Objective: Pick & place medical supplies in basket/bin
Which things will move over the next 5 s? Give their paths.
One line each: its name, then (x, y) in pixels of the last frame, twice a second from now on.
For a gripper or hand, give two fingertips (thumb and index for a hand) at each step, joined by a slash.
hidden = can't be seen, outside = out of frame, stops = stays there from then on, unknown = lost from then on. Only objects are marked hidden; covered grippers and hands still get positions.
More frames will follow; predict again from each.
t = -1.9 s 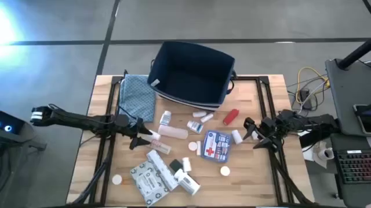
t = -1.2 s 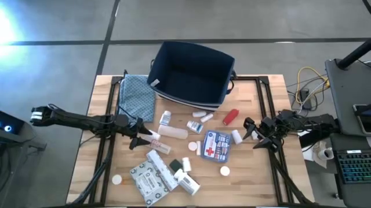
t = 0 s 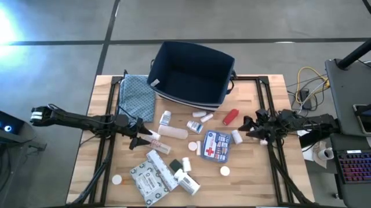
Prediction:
white pill bottle: (237, 137) (237, 137) (237, 137) (237, 137) (237, 137) (230, 118) (218, 88) (198, 92) (195, 99) stops
robot's left gripper: (152, 136)/(151, 143) (152, 136)/(151, 143) (152, 136)/(151, 143) (152, 136)/(151, 143) (152, 136)/(151, 143) (152, 136)/(151, 143) (152, 136)/(151, 143) (152, 135)/(151, 143) (152, 135)/(151, 143) (156, 126)/(157, 126) (157, 112)/(155, 111)
robot's right gripper: (245, 134)/(238, 130) (236, 133)/(234, 135) (240, 131)/(247, 131) (236, 140)/(243, 136) (234, 139)/(239, 136) (225, 122)/(228, 120) (213, 84)/(217, 81) (198, 79)/(206, 73) (200, 79)/(209, 72) stops

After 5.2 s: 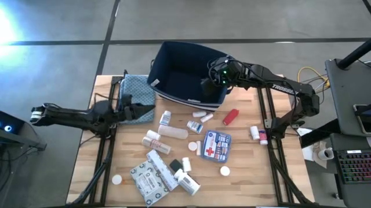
navy fabric basket: (191, 76) (191, 76) (192, 76) (193, 76) (200, 81) (207, 89) (206, 89) (206, 89) (206, 89) (187, 87) (186, 86)
white pill bottle: (194, 102) (194, 102) (195, 102) (196, 102) (203, 106) (210, 112) (209, 114) (209, 114) (209, 114) (195, 111) (194, 108)
red bandage roll: (231, 117) (231, 117) (231, 117) (231, 117) (233, 119) (241, 125) (246, 127) stops
white bottle with blue label: (165, 118) (165, 118) (165, 118) (165, 118) (165, 118) (165, 118) (165, 118) (165, 118) (165, 118) (154, 120) (153, 121)
white gauze roll: (199, 114) (199, 114) (199, 114) (199, 114) (202, 117) (205, 122) stops
white gauze roll: (207, 118) (207, 118) (207, 118) (207, 118) (210, 122) (214, 128) stops
operator's hand: outside outside outside (231, 187)/(244, 186) (228, 188)/(241, 185) (229, 196)/(241, 190) (238, 202)/(248, 195) outside outside outside outside
robot's left gripper: (156, 106)/(154, 107) (133, 85)/(142, 89) (134, 73)/(143, 74) (145, 70)/(152, 70) (156, 80)/(162, 80) (159, 83)/(164, 85) (144, 78)/(149, 80) (144, 85)/(147, 87) (145, 87)/(148, 88) (146, 95)/(150, 95) (140, 92)/(144, 92)
robot's right gripper: (201, 80)/(211, 74) (205, 71)/(216, 67) (219, 49)/(231, 49) (221, 42)/(232, 43) (217, 46)/(227, 48) (211, 55)/(222, 55) (235, 55)/(247, 51) (239, 101)/(247, 93) (241, 93)/(252, 92) (208, 95)/(218, 94) (236, 85)/(248, 79)

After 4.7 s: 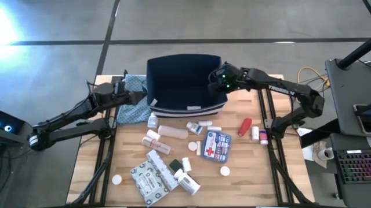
red bandage roll: (245, 127) (245, 127) (245, 127) (245, 127) (245, 127) (247, 130) (237, 119) (212, 94) (201, 89) (201, 94) (201, 94)
white pill bottle: (255, 133) (255, 133) (255, 133) (255, 133) (255, 133) (254, 136) (247, 146) (236, 163) (231, 169) stops
robot's left gripper: (143, 92)/(147, 93) (139, 91)/(143, 92) (136, 89)/(139, 90) (136, 90)/(139, 90) (136, 90)/(139, 90) (136, 90)/(139, 90) (136, 90)/(139, 90) (137, 90)/(140, 90) (137, 109)/(141, 110) (139, 123)/(146, 124) (147, 125)/(155, 126)
robot's right gripper: (212, 89)/(222, 86) (238, 99)/(246, 90) (250, 130)/(252, 118) (244, 132)/(241, 120) (245, 134)/(241, 123) (243, 132)/(242, 125) (227, 134)/(228, 132) (202, 84)/(203, 83) (192, 85)/(201, 77) (198, 74)/(210, 64) (200, 75)/(211, 65)

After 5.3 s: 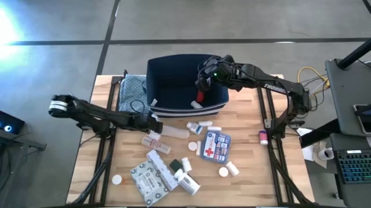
white pill bottle: (197, 106) (198, 105) (203, 105) (203, 105) (206, 105) (208, 105) (207, 104) (205, 104) stops
white bottle with blue label: (155, 121) (157, 120) (148, 110) (171, 88) (188, 90) (194, 94) (193, 93) (192, 92) stops
robot's left gripper: (152, 126)/(160, 127) (154, 126)/(160, 127) (147, 114)/(151, 118) (168, 88)/(173, 94) (165, 81)/(172, 89) (152, 102)/(157, 110) (166, 122)/(169, 130) (159, 111)/(166, 117) (158, 111)/(163, 117) stops
robot's right gripper: (200, 75)/(212, 65) (201, 76)/(212, 66) (201, 76)/(213, 66) (210, 69)/(223, 59) (233, 83)/(246, 72) (235, 106)/(245, 96) (232, 109)/(243, 101) (228, 123)/(236, 113) (243, 132)/(255, 128) (242, 135)/(255, 132) (251, 140)/(254, 127)

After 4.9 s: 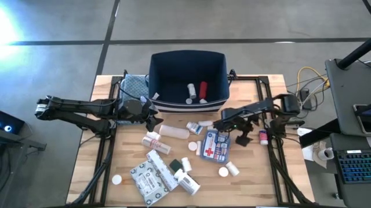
pink bottle with white cap: (263, 138) (263, 138) (263, 138) (263, 138) (263, 140) (264, 141) (265, 145) (265, 146) (265, 146) hidden hidden
robot's right gripper: (253, 139)/(257, 127) (255, 143)/(256, 130) (263, 146)/(265, 133) (261, 140)/(262, 127) (260, 145)/(264, 132) (257, 145)/(263, 133) (250, 157)/(257, 147) (250, 147)/(261, 138) (258, 153)/(271, 148) (260, 154)/(269, 153) (263, 152)/(271, 152)

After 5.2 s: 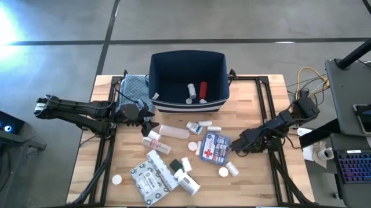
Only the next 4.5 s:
robot's right gripper: (262, 153)/(270, 152) (258, 153)/(265, 151) (254, 150)/(261, 151) (249, 151)/(257, 151) (253, 142)/(261, 144) (252, 144)/(259, 146) (254, 144)/(261, 145) (240, 144)/(246, 144) (214, 109)/(219, 106) (205, 79)/(212, 75)

